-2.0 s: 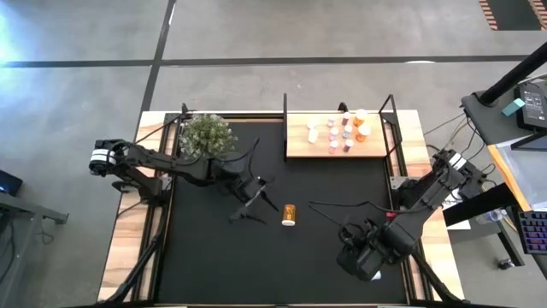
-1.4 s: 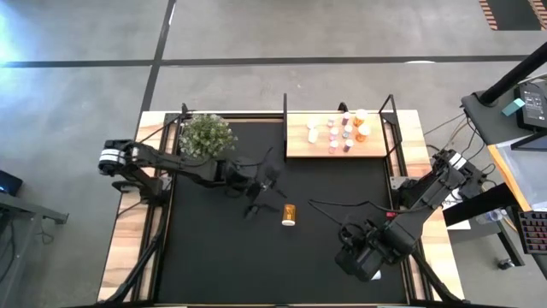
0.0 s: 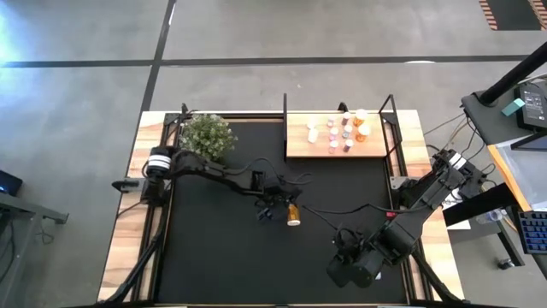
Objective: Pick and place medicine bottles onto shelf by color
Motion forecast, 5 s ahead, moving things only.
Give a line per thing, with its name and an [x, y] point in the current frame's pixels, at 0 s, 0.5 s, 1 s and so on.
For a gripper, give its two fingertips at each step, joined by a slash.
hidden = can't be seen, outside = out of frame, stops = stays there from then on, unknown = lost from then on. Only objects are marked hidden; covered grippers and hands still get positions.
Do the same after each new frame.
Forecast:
orange pill bottle with white cap: [293, 215] [298, 214] [299, 213] [303, 206] [303, 198] [302, 193] [302, 185] [301, 163] [301, 144] stops
left gripper: [283, 215]/[297, 206] [289, 217]/[301, 207] [293, 214]/[302, 207] [296, 210]/[302, 200] [296, 205]/[298, 192] [297, 201]/[296, 187] [297, 193]/[296, 178] [297, 172]/[296, 157] [297, 154]/[296, 139] [300, 150]/[297, 135] [300, 150]/[297, 135]
right gripper: [334, 249]/[356, 230] [334, 249]/[356, 230] [334, 249]/[356, 230] [329, 252]/[351, 228] [319, 254]/[340, 223] [313, 242]/[333, 214] [315, 217]/[332, 196] [318, 178]/[334, 165] [319, 146]/[334, 137] [313, 137]/[326, 128] [311, 137]/[322, 128]

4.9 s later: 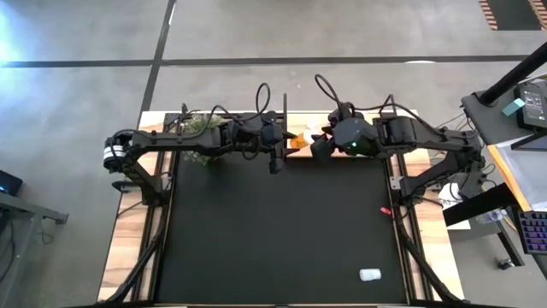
orange pill bottle with white cap: [303, 140] [303, 140] [303, 140] [303, 140] [303, 140] [303, 140] [304, 140] hidden hidden hidden [362, 150]
right gripper: [311, 137]/[322, 128] [308, 138]/[318, 129] [303, 144]/[308, 131] [301, 146]/[303, 134] [302, 146]/[303, 134] [302, 146]/[303, 134] [303, 146]/[305, 134] [334, 145]/[336, 133] [343, 148]/[348, 138] [353, 151]/[360, 143] [358, 151]/[367, 144]

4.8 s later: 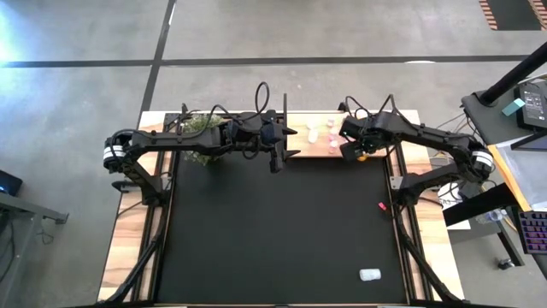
left gripper: [301, 151]/[298, 133] [301, 151]/[298, 133] [301, 151]/[298, 133] [300, 152]/[298, 134] [298, 155]/[296, 137] [296, 157]/[295, 139] [299, 174]/[297, 157] [302, 190]/[298, 174] [303, 201]/[299, 185] stops
right gripper: [358, 153]/[367, 145] [358, 148]/[367, 141] [357, 146]/[368, 138] [355, 146]/[369, 138] [352, 144]/[367, 139] [349, 142]/[366, 141] [360, 195]/[368, 186] [371, 249]/[371, 231] [376, 283]/[372, 261] [373, 283]/[370, 264] [373, 283]/[369, 267]

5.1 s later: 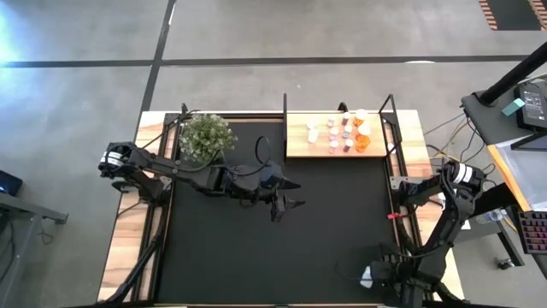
white medicine bottle: [368, 277] [369, 277] [369, 277] [369, 279] [369, 276] [369, 274] [361, 239] [330, 199] [314, 177] [310, 170] [309, 169]
left gripper: [306, 202]/[302, 187] [306, 202]/[302, 187] [306, 202]/[302, 187] [306, 202]/[302, 187] [306, 202]/[302, 187] [306, 202]/[302, 187] [305, 198]/[303, 178] [306, 186]/[303, 163] [307, 182]/[306, 161] [307, 178]/[306, 160] [306, 176]/[306, 161]
right gripper: [373, 283]/[369, 268] [378, 289]/[373, 262] [376, 288]/[368, 271] [373, 286]/[367, 274] [370, 283]/[366, 270] [368, 281]/[366, 267] [360, 246]/[360, 231] [330, 207]/[335, 193] [314, 184]/[318, 169] [310, 178]/[313, 163] [311, 179]/[314, 160]

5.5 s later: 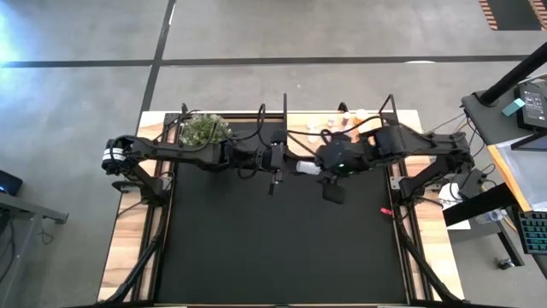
white medicine bottle: [309, 168] [308, 133] [287, 124] [291, 129] [291, 129] hidden hidden hidden hidden hidden [314, 141]
left gripper: [306, 175]/[306, 161] [305, 140]/[303, 125] [287, 132]/[286, 115] [290, 137]/[289, 121] [290, 137]/[289, 121] [291, 138]/[289, 122] [292, 140]/[290, 122] [291, 140]/[290, 122] [285, 136]/[285, 115] [276, 133]/[274, 114] [274, 136]/[273, 117]
right gripper: [315, 182]/[320, 155] [327, 153]/[332, 115] [299, 131]/[305, 106] [289, 137]/[294, 113] [291, 137]/[296, 118] [306, 135]/[312, 119] [321, 133]/[327, 120] [330, 134]/[338, 123] [315, 143]/[326, 134] [310, 143]/[320, 135] [309, 144]/[319, 136]

